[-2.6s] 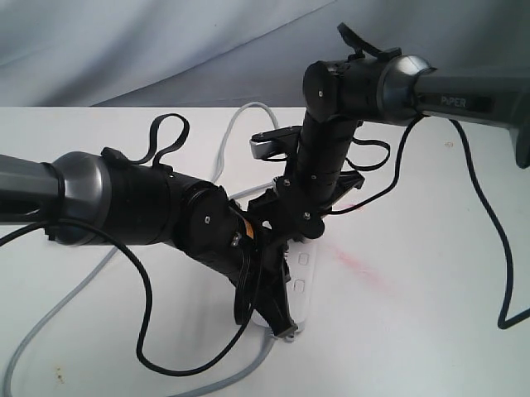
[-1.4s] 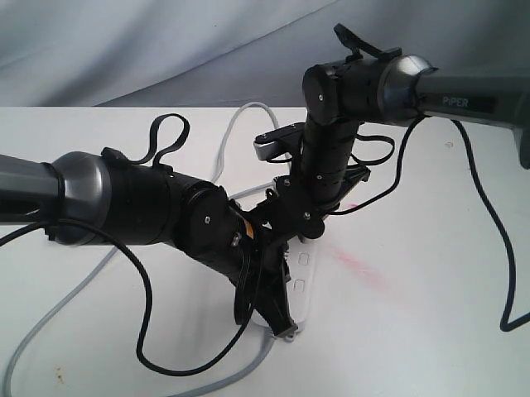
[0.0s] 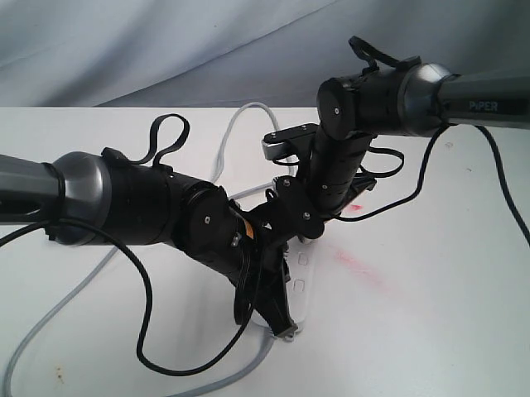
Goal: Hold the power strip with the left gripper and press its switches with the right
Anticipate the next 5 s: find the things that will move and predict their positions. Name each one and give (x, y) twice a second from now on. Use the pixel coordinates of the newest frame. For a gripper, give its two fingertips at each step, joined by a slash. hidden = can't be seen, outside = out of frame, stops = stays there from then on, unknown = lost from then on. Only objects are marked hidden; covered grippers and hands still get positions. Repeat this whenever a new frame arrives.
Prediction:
robot's left gripper: (319, 317)/(319, 317) (319, 317)/(319, 317) (319, 317)/(319, 317) (341, 229)/(341, 229) (187, 114)/(187, 114) outside outside outside outside outside outside
robot's right gripper: (307, 248)/(307, 248) (320, 204)/(320, 204) (360, 154)/(360, 154) (448, 147)/(448, 147) outside outside outside outside outside stops

